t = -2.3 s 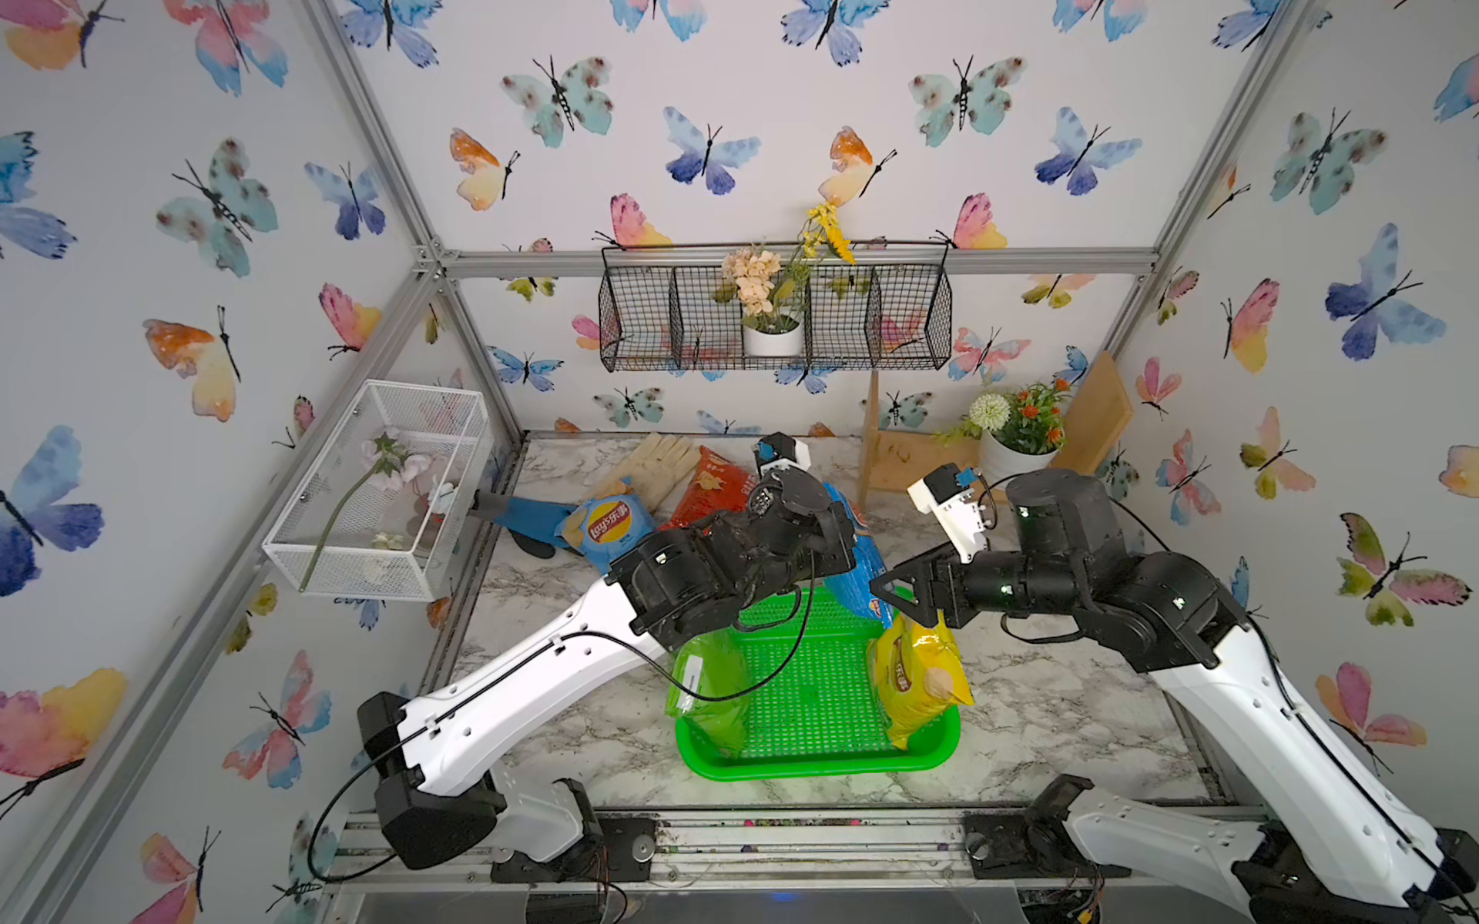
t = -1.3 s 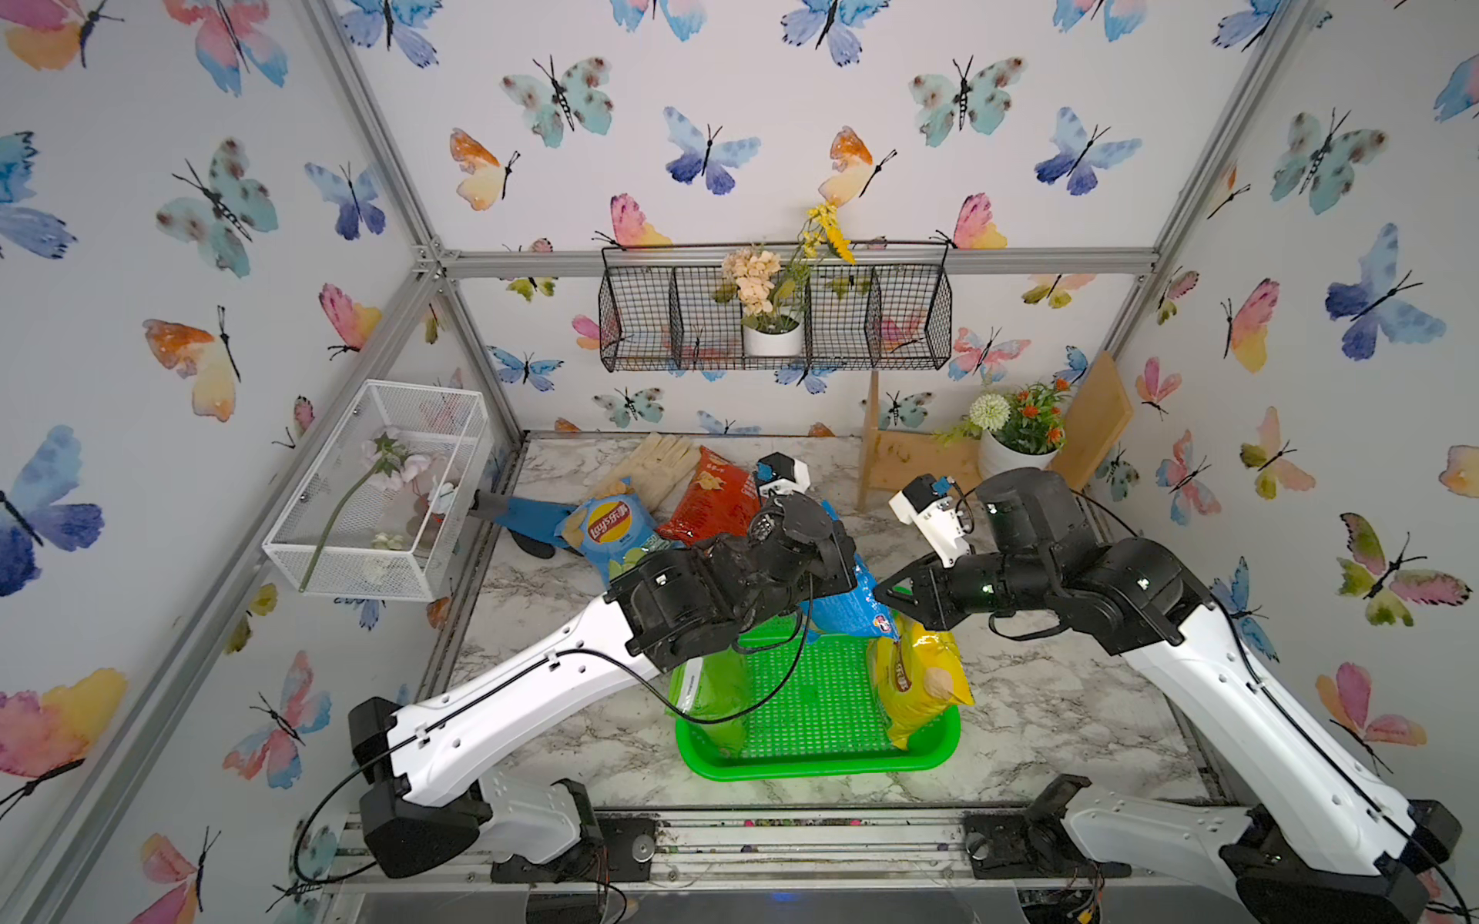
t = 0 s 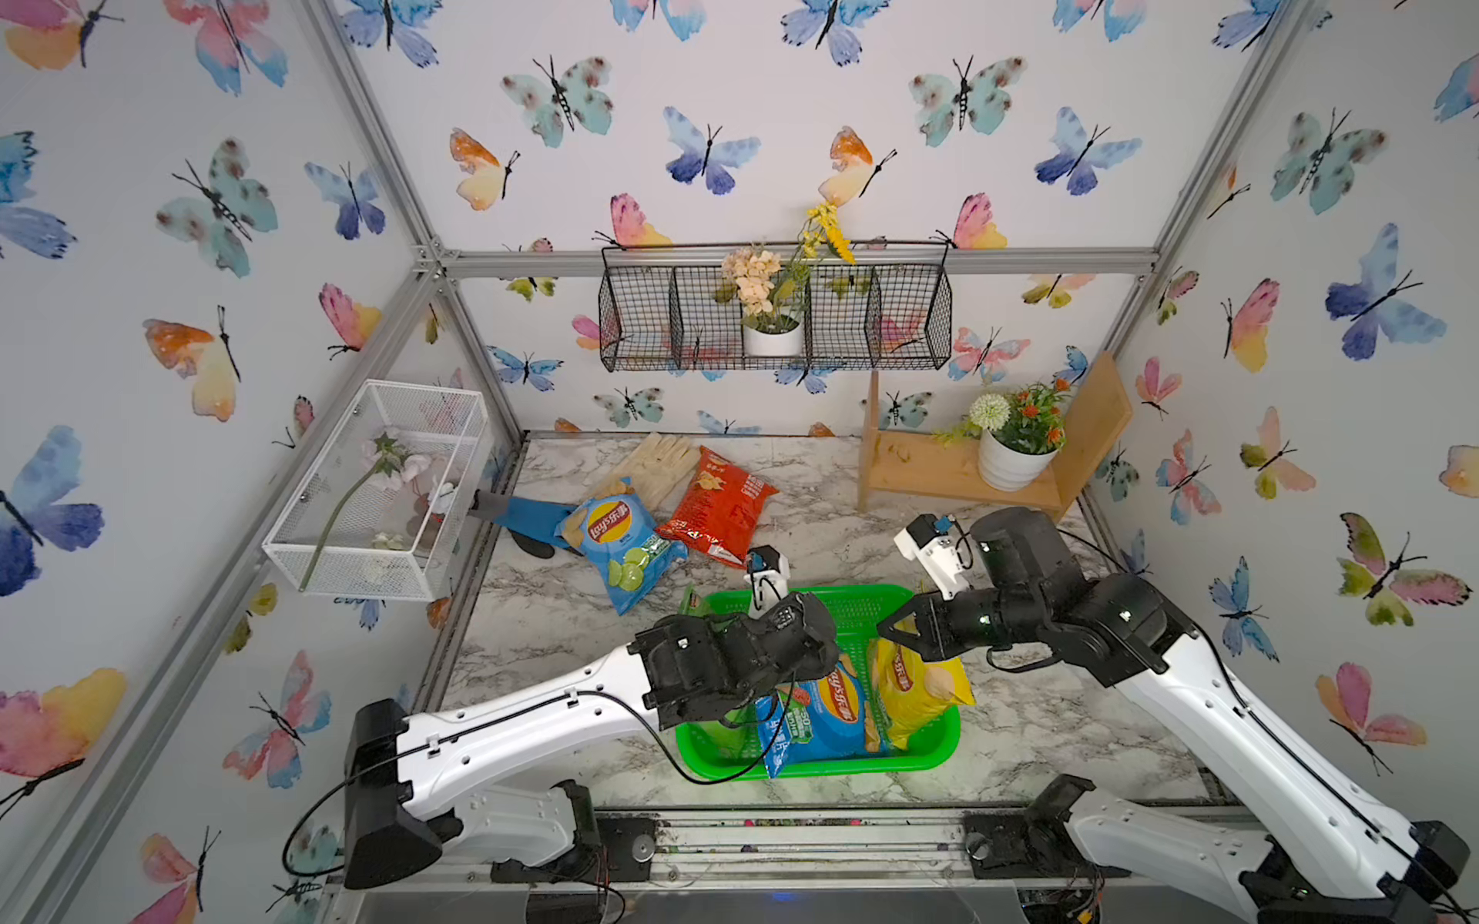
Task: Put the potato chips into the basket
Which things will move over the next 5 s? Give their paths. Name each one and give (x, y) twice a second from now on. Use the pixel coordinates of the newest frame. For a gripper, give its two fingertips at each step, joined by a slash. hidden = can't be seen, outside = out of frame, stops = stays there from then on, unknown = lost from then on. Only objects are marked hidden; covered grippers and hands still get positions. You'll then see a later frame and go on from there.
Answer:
dark blue chip bag: (813, 711) (805, 705) (801, 705) (794, 699) (780, 687) (769, 674) stops
robot's left gripper: (790, 639)/(830, 634) (753, 725)/(804, 724) (744, 742)/(790, 732) (775, 729)/(787, 725) (789, 675)/(791, 675) (766, 673)/(767, 673) (751, 681)/(753, 681) (750, 679)/(757, 680) (729, 653)/(771, 655) (644, 571)/(695, 559) (585, 556)/(631, 533)
robot's right gripper: (876, 626)/(877, 626) (869, 613)/(883, 607) (872, 607)/(888, 599) (871, 607)/(888, 599) (856, 625)/(868, 619) (829, 637)/(837, 633) (797, 641)/(805, 636) (790, 656)/(799, 651) (780, 651)/(789, 647) (785, 618)/(807, 605) (808, 581)/(840, 562)

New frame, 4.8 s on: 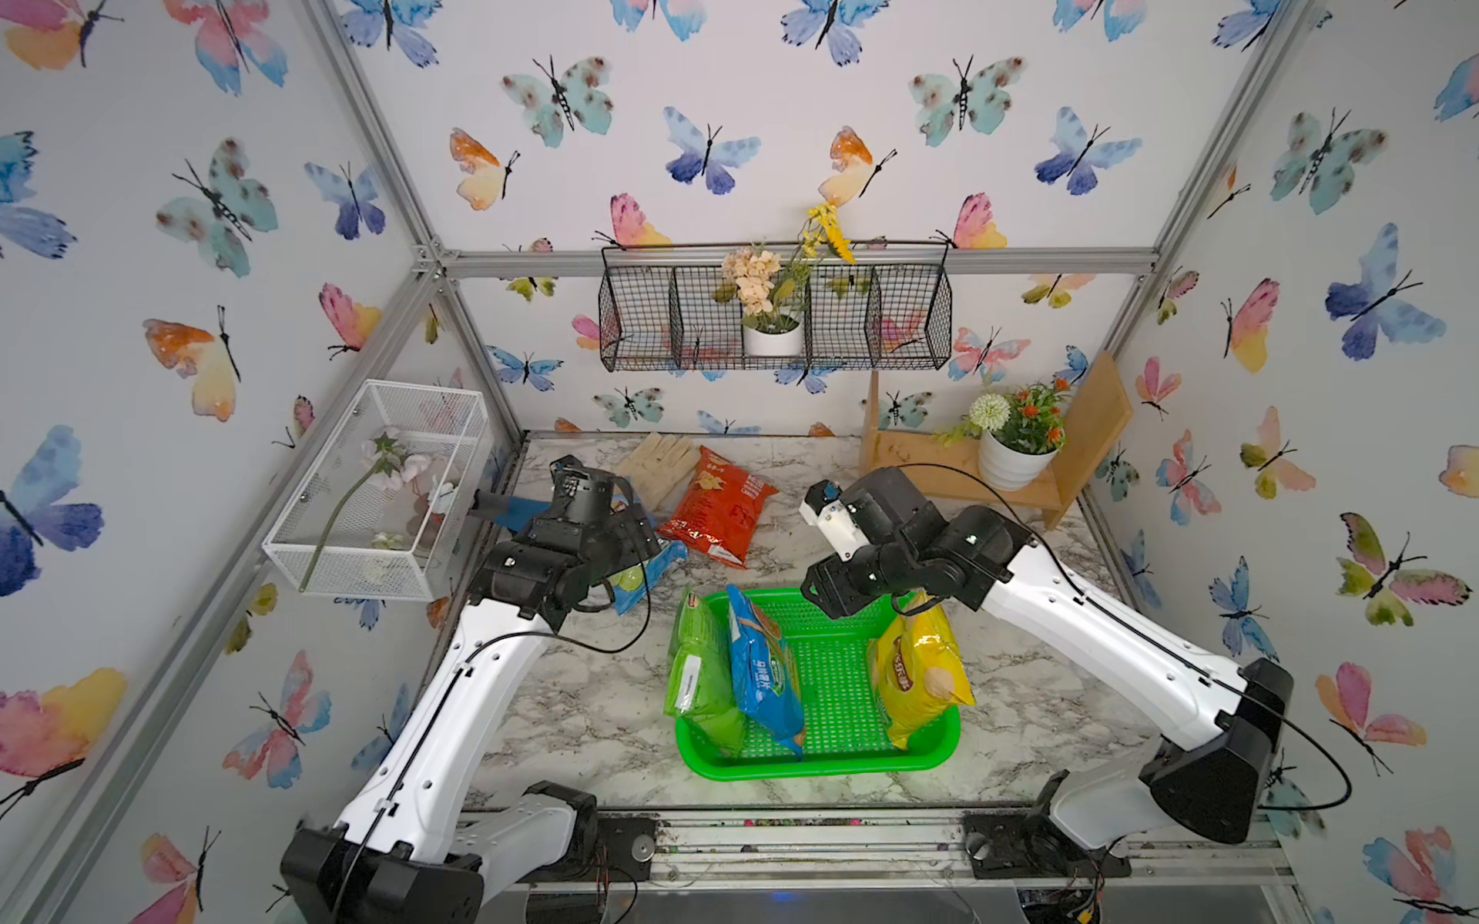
light blue lime chip bag: (622, 545) (622, 545) (622, 541) (622, 538) (607, 501) (591, 459) (615, 516) (674, 486) (792, 489) (822, 500) (820, 504)
robot's left gripper: (600, 548)/(649, 527) (600, 592)/(643, 570) (607, 615)/(647, 600) (613, 600)/(644, 591) (627, 594)/(628, 594) (609, 518)/(610, 517) (669, 518)/(670, 518) (729, 491)/(730, 491) (836, 520)/(837, 520) (870, 536)/(872, 536) (861, 545)/(862, 545)
robot's right gripper: (798, 588)/(828, 570) (823, 582)/(857, 562) (825, 589)/(858, 570) (822, 584)/(856, 566) (824, 588)/(857, 570) (813, 585)/(844, 567) (786, 550)/(817, 533) (765, 527)/(796, 511) (862, 495)/(901, 479) (858, 508)/(894, 499) (855, 506)/(888, 503)

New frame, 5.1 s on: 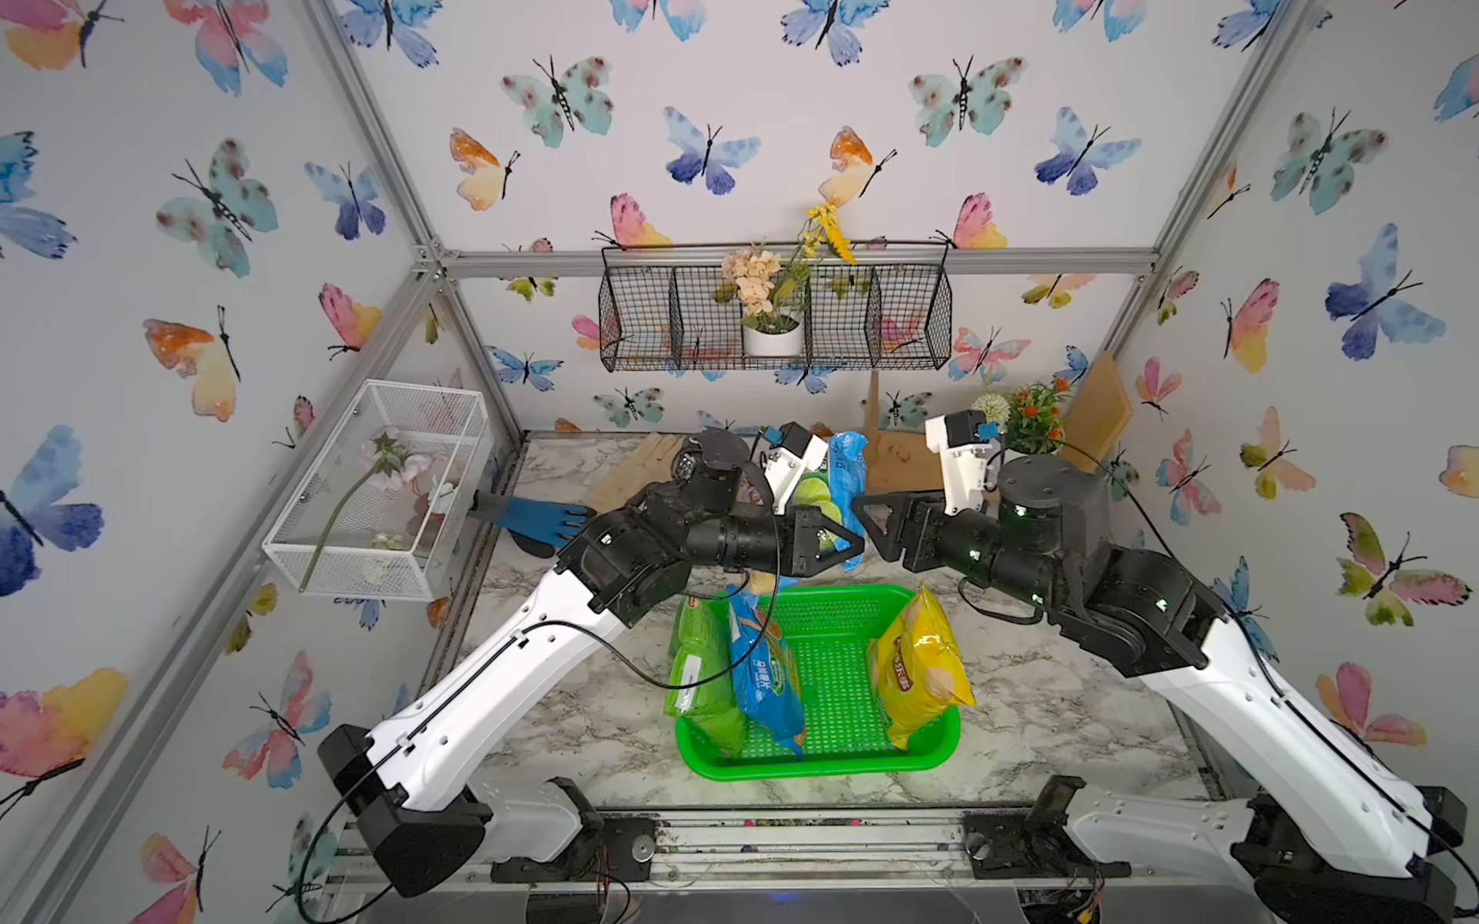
light blue lime chip bag: (818, 504) (806, 520) (811, 531) (813, 538) (853, 520) (864, 581) (873, 642) (869, 700) (864, 672) (869, 656) (867, 651)
robot's left gripper: (860, 544)/(861, 544) (850, 560)/(851, 560) (855, 571)/(856, 571) (857, 580)/(858, 580) (837, 584)/(866, 593) (797, 588)/(828, 598) (815, 626)/(849, 636) (808, 635)/(842, 646) (797, 658)/(836, 671) (805, 659)/(843, 673) (824, 652)/(861, 668)
robot's right gripper: (857, 500)/(888, 498) (842, 466)/(877, 466) (834, 457)/(866, 458) (842, 448)/(851, 449) (858, 431)/(858, 431) (856, 488)/(857, 488) (865, 563)/(866, 563) (861, 622)/(862, 622) (860, 594)/(861, 594) (856, 563)/(867, 562) (872, 530)/(908, 525)

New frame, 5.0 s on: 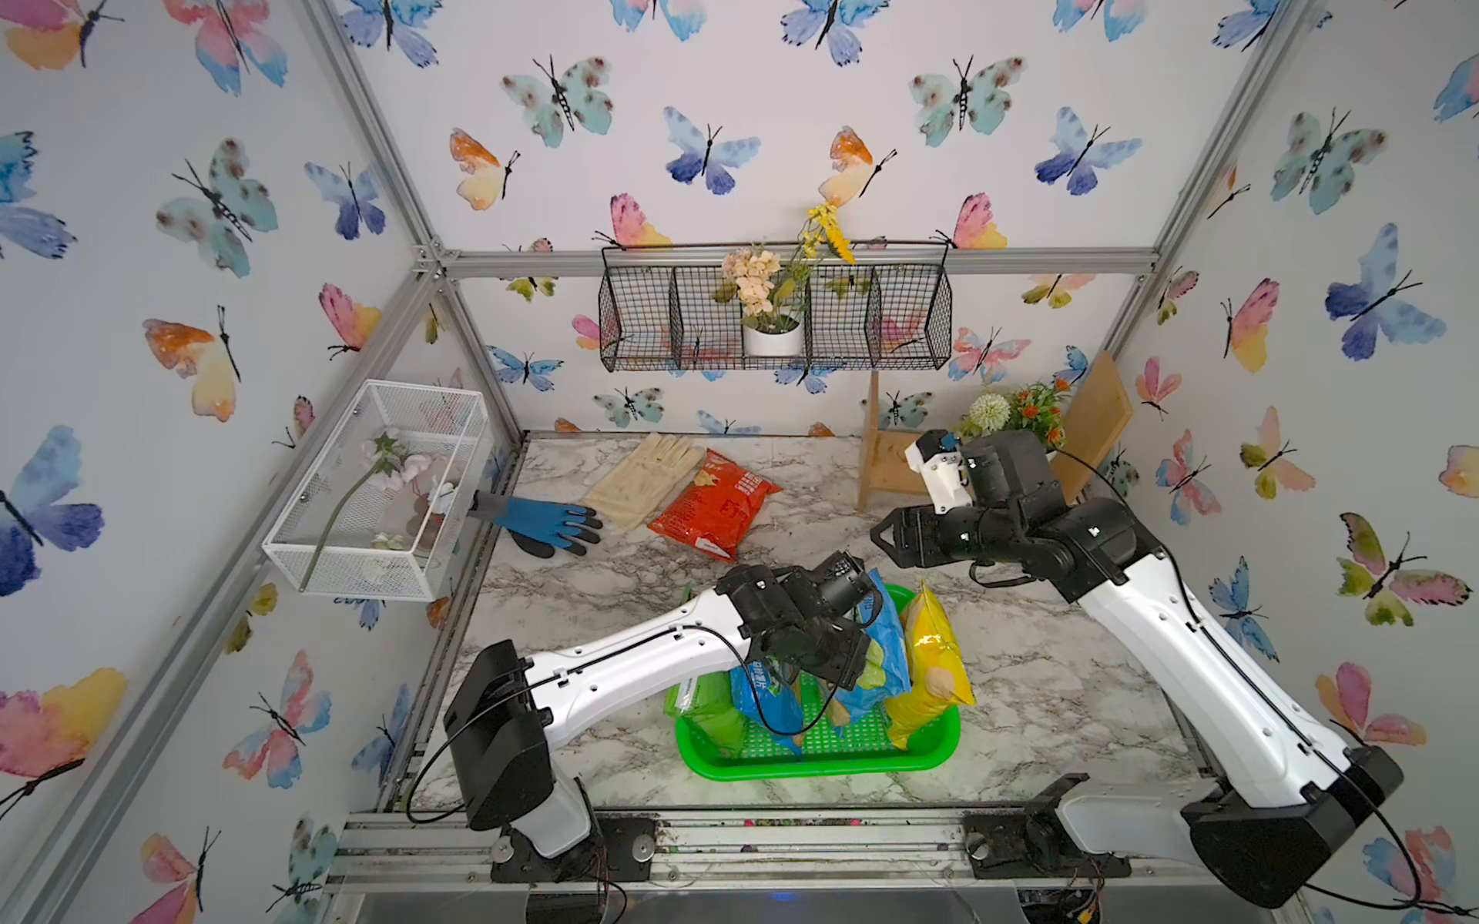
red chip bag: (716, 504) (716, 504) (716, 504) (716, 504) (716, 504) (716, 504) (720, 504) (719, 497) (723, 469) (730, 462) (750, 502)
robot's left gripper: (824, 652)/(861, 668) (760, 564)/(808, 576) (631, 539)/(678, 527) (634, 557)/(676, 539) (631, 545)/(667, 522) (645, 537)/(676, 512) (660, 527)/(676, 510) (670, 513)/(671, 513) (697, 457)/(697, 457) (708, 446)/(709, 445) (721, 482)/(722, 482)
robot's right gripper: (872, 530)/(908, 525) (895, 515)/(935, 507) (891, 516)/(930, 510) (885, 531)/(921, 528) (887, 548)/(920, 546) (886, 550)/(919, 548) (886, 554)/(919, 552) (882, 562)/(915, 560) (871, 558)/(902, 554) (869, 560)/(898, 553) (877, 548)/(910, 541)

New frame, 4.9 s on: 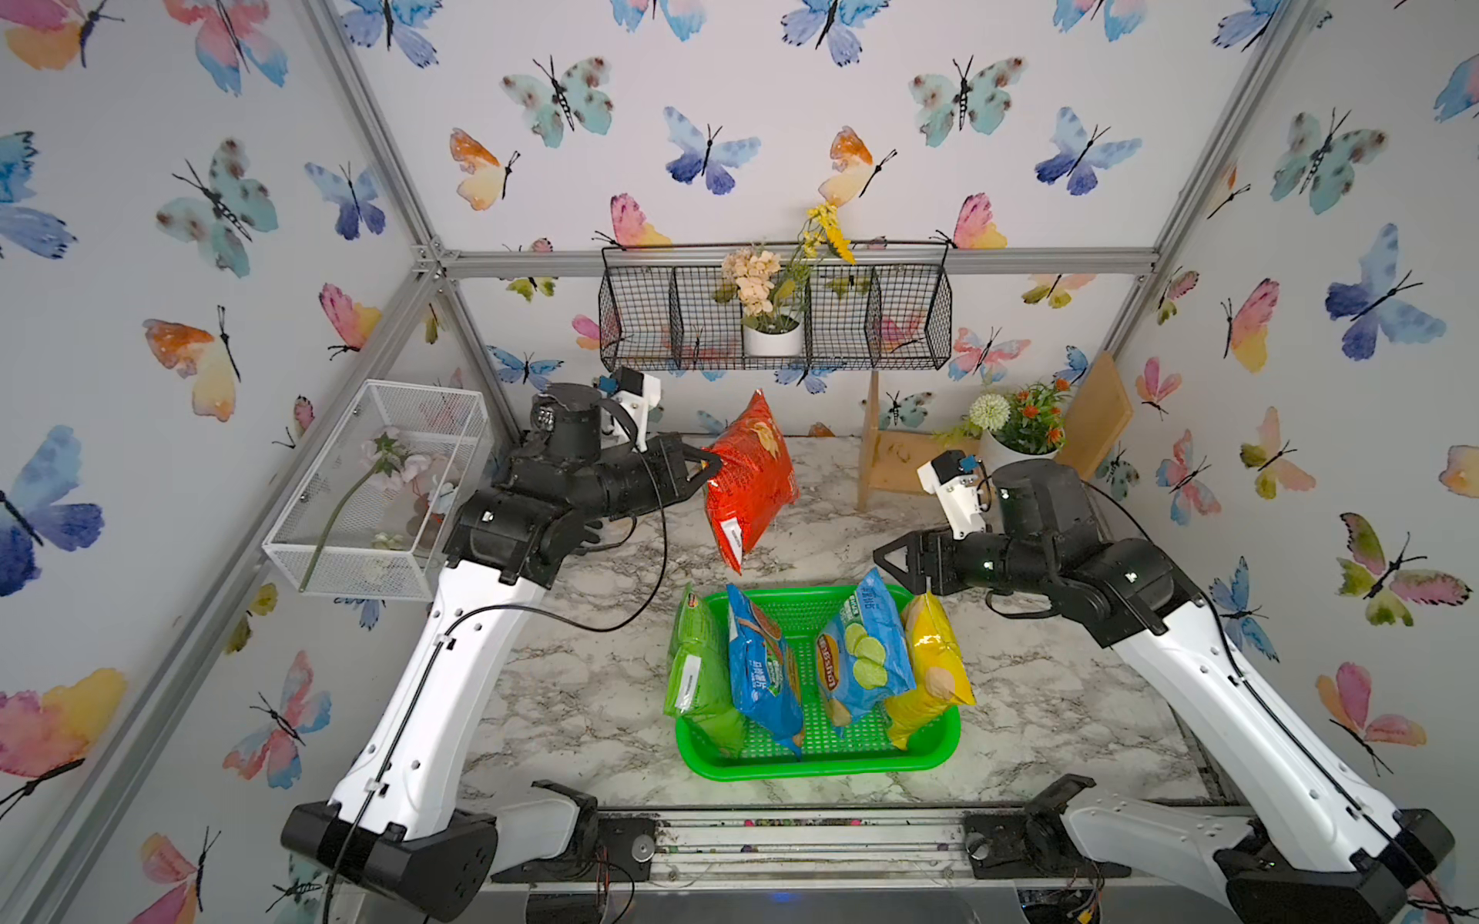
red chip bag: (746, 480) (765, 587) (788, 641) (793, 661) (795, 666) (801, 668) (807, 701) (809, 714) (809, 712) (809, 707) (811, 692)
robot's left gripper: (718, 462)/(718, 461) (738, 558)/(739, 558) (773, 619)/(775, 619) (782, 620)/(783, 620) (779, 620)/(780, 620) (783, 604)/(792, 604) (804, 579)/(825, 577) (749, 636)/(787, 648) (775, 759)/(816, 796) (784, 751)/(824, 779) (805, 735)/(806, 735)
robot's right gripper: (875, 553)/(907, 545) (870, 534)/(902, 527) (856, 540)/(879, 535) (826, 573)/(842, 568) (811, 585)/(825, 581) (808, 603)/(823, 599) (810, 586)/(829, 580) (852, 582)/(872, 569) (863, 614)/(884, 600) (872, 608)/(893, 593) (873, 606)/(894, 591)

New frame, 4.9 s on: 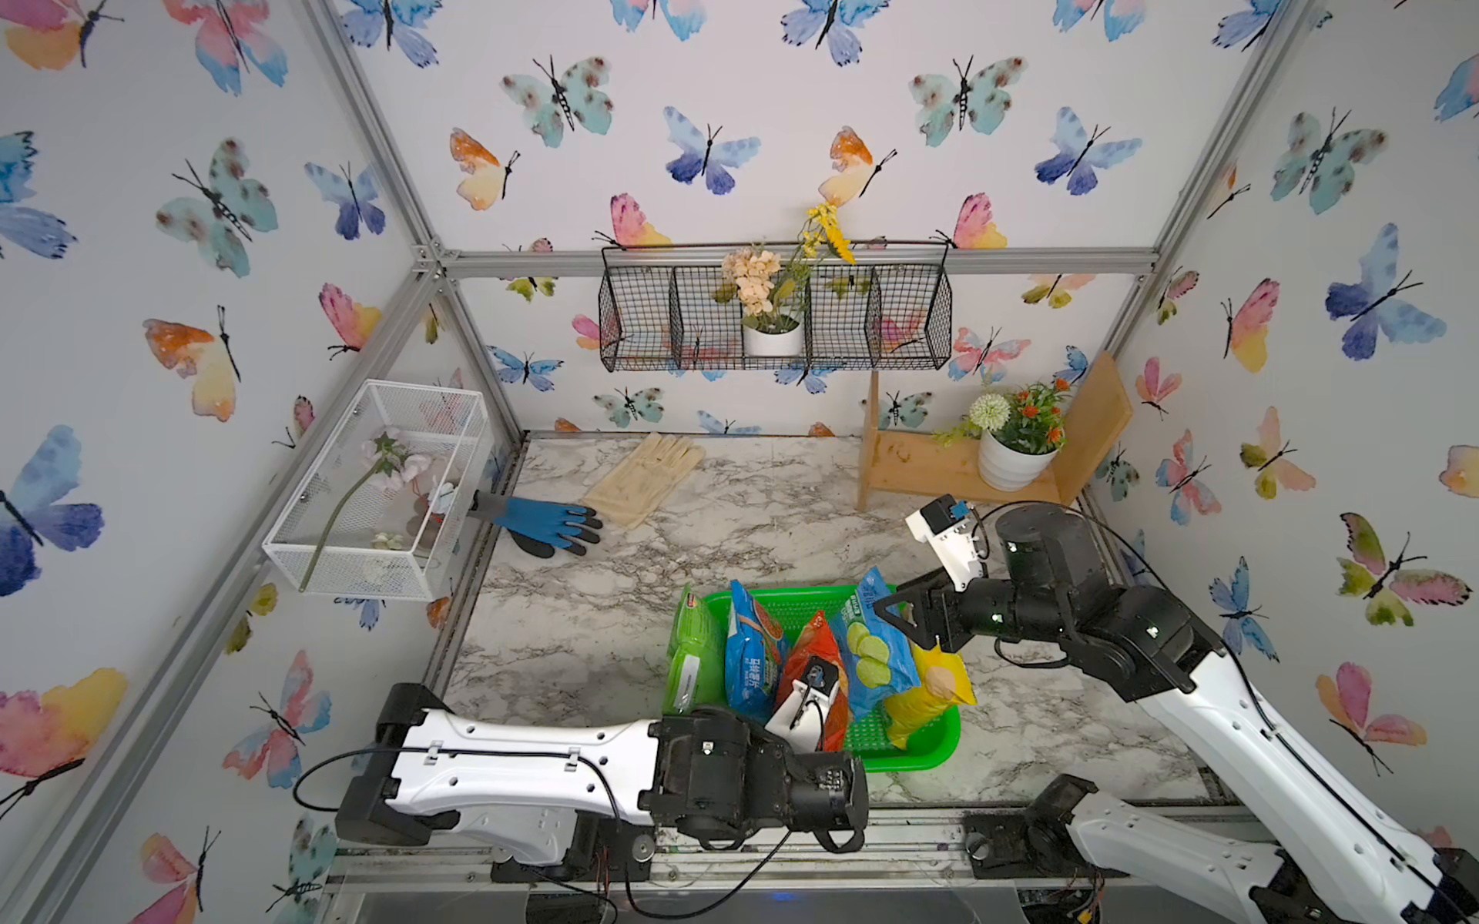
red chip bag: (811, 698) (811, 668) stops
robot's left gripper: (803, 753)/(804, 753) (799, 670)/(800, 670) (810, 656)/(812, 656) (807, 643)/(809, 643) (781, 590)/(836, 595) (671, 470)/(740, 470) (596, 555)/(663, 550) (546, 607)/(607, 589) (553, 589)/(612, 577) (562, 574)/(621, 566) (562, 575)/(621, 567)
robot's right gripper: (873, 606)/(895, 591) (850, 607)/(869, 594) (826, 623)/(843, 613) (827, 625)/(846, 616) (855, 577)/(893, 560) (911, 523)/(974, 505) (977, 504)/(1045, 509) (992, 583)/(1052, 594) (962, 562)/(1019, 564) stops

